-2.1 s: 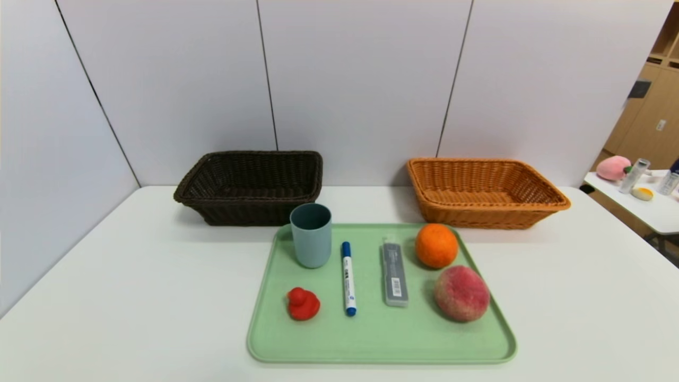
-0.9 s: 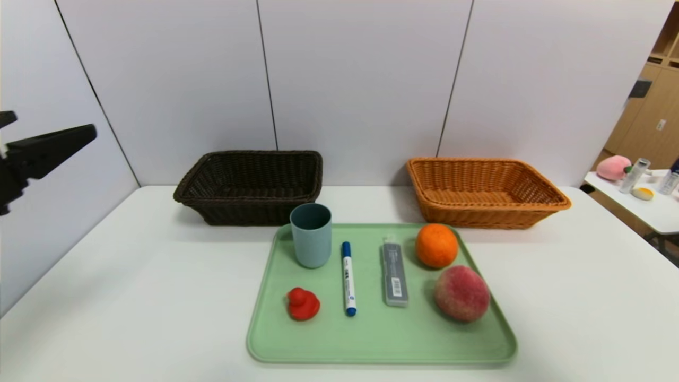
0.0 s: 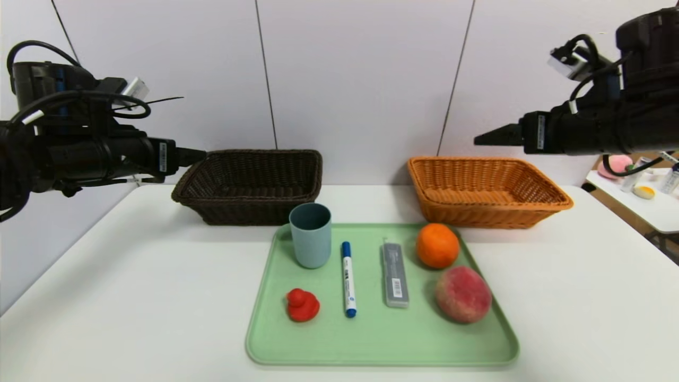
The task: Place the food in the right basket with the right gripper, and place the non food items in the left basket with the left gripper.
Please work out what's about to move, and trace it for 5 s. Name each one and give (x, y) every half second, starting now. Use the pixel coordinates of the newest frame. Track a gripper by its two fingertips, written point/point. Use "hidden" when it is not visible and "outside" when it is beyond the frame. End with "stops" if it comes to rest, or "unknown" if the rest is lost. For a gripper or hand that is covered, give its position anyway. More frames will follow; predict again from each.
pink peach: (464, 295) (464, 295) (464, 295) (464, 295) (464, 295) (464, 295) (464, 295) (465, 291) (484, 236) (503, 181) (521, 135)
robot's left gripper: (151, 149)/(200, 154) (154, 153)/(201, 159) (155, 162)/(203, 167) (156, 168)/(204, 173) (159, 170)/(206, 176) (159, 171)/(206, 176) (161, 166)/(207, 172) (161, 169)/(207, 175) (159, 170)/(206, 176) (149, 169)/(198, 174) (142, 170)/(193, 175)
robot's right gripper: (488, 139)/(532, 138) (471, 199)/(519, 198) (476, 259)/(525, 249) (463, 296)/(507, 273) (450, 304)/(493, 281) (441, 304)/(484, 282) (438, 309)/(480, 287) (443, 307)/(470, 291) (444, 297)/(471, 282) (442, 196)/(472, 185) (495, 135)/(527, 128)

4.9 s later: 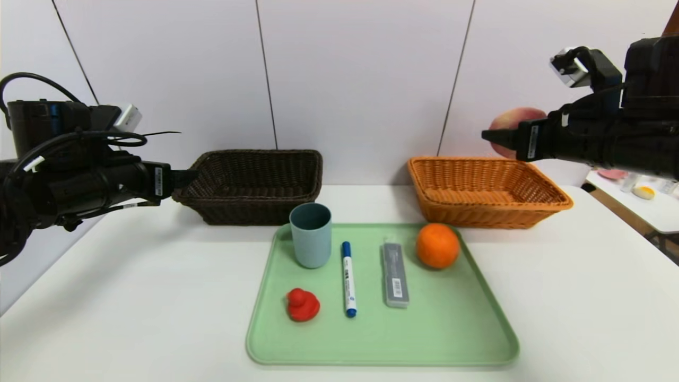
pink peach: (519, 134) (531, 142) (513, 170) (508, 176) (503, 181) (496, 183) stops
robot's left gripper: (143, 169)/(193, 174) (139, 171)/(190, 175) (139, 171)/(190, 176) (140, 174)/(191, 179) (141, 174)/(192, 179) (139, 173)/(190, 178) (134, 169)/(187, 173) (128, 170)/(182, 175) (123, 183)/(178, 188) (121, 191)/(177, 196) (120, 198)/(176, 203)
robot's right gripper: (488, 136)/(520, 129) (510, 144)/(540, 141) (498, 169)/(525, 166) (493, 175)/(520, 172) (491, 178)/(519, 175) (487, 177)/(523, 173) (482, 150)/(524, 146) (434, 142)/(479, 135) (445, 207)/(491, 188) (451, 232)/(497, 211) (439, 268)/(481, 248)

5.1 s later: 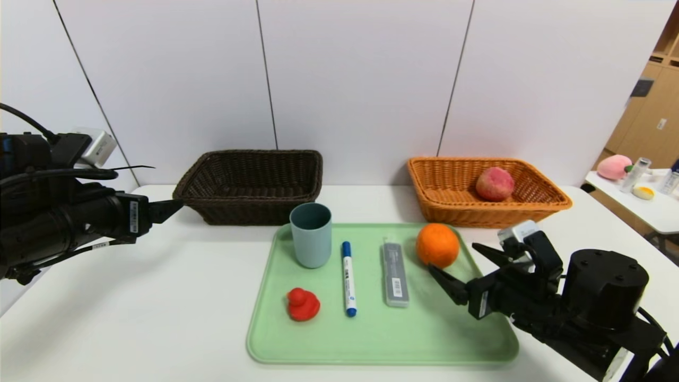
orange fruit: (437, 245) (437, 245) (437, 245) (438, 245) (444, 244) (446, 238) (468, 203) (500, 140) (504, 126) (484, 156) (470, 166)
robot's left gripper: (120, 198)/(176, 203) (121, 201)/(177, 207) (121, 202)/(177, 207) (120, 202)/(176, 207) (119, 202)/(175, 207) (118, 202)/(175, 207) (114, 200)/(171, 204) (109, 196)/(167, 200) (106, 193)/(165, 198) (104, 197)/(163, 202) (103, 204)/(163, 209)
robot's right gripper: (437, 270)/(479, 250) (425, 262)/(465, 246) (420, 253)/(460, 239) (420, 250)/(460, 237) (425, 247)/(452, 239) (425, 243)/(452, 234) (439, 225)/(469, 213) (473, 140)/(509, 131) (481, 131)/(513, 125) (468, 162)/(497, 158) (458, 173)/(485, 168)

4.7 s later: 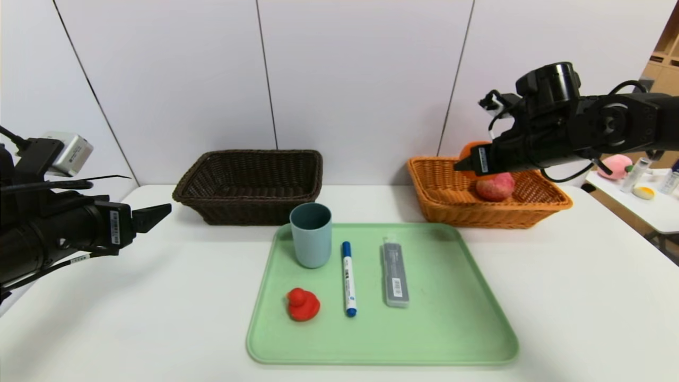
orange fruit: (478, 160) (463, 170) (459, 178) (458, 185) (458, 188) (458, 189) (457, 189) (457, 189) (457, 189) hidden (457, 189)
robot's left gripper: (104, 203)/(163, 209) (102, 202)/(162, 207) (103, 202)/(163, 207) (103, 201)/(162, 206) (102, 201)/(162, 206) (99, 200)/(160, 205) (97, 206)/(158, 212) (94, 212)/(156, 218) (90, 219)/(153, 225) (89, 225)/(153, 231) (91, 231)/(153, 236)
robot's right gripper: (465, 167)/(492, 163) (453, 177)/(479, 172) (448, 182)/(473, 177) (445, 184)/(473, 178) (446, 178)/(480, 171) (456, 149)/(501, 142) (423, 173)/(482, 175) (405, 227)/(465, 227) (391, 256)/(449, 254) (382, 265)/(437, 263) (378, 276)/(430, 273)

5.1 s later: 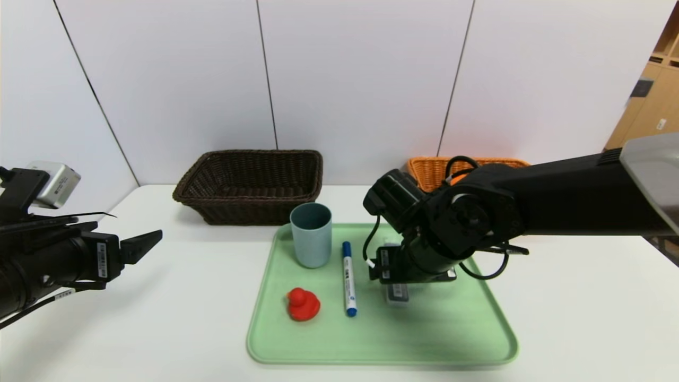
flat grey plastic case: (395, 273) (395, 273) (395, 273) (397, 264) (400, 248) (403, 233) (363, 152) (320, 102) (293, 113) (289, 145) (290, 163)
robot's left gripper: (91, 231)/(153, 236) (92, 234)/(154, 239) (93, 234)/(155, 239) (93, 234)/(155, 239) (93, 234)/(155, 239) (93, 235)/(155, 240) (84, 238)/(148, 244) (71, 240)/(138, 246) (73, 245)/(140, 251) (76, 247)/(142, 253) (78, 249)/(144, 255)
robot's right gripper: (378, 276)/(430, 273) (380, 275)/(430, 273) (380, 275)/(430, 273) (387, 273)/(418, 272) (394, 273)/(409, 272) (399, 247)/(414, 246) (360, 155)/(375, 151) (306, 98)/(322, 94) (283, 111)/(297, 106) (281, 151)/(294, 145) (278, 159)/(303, 147)

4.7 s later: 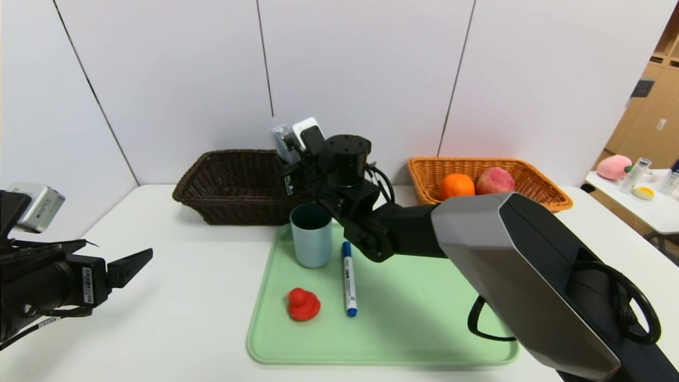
flat grey plastic case: (291, 155) (289, 170) (287, 184) (286, 192) stops
robot's left gripper: (78, 250)/(143, 255) (79, 249)/(144, 255) (76, 247)/(142, 252) (68, 243)/(136, 248) (75, 246)/(141, 252) (130, 202)/(189, 213) (231, 208)/(279, 232) (262, 236)/(305, 263) (275, 231)/(317, 257) (287, 228)/(327, 250) (296, 228)/(335, 250)
robot's right gripper: (283, 156)/(298, 149) (276, 158)/(307, 144) (304, 108)/(344, 93) (404, 55)/(454, 35) (573, 81)/(646, 62) (633, 182)/outside (642, 206)/outside (639, 215)/outside (638, 218)/outside (636, 223)/outside (635, 228)/outside

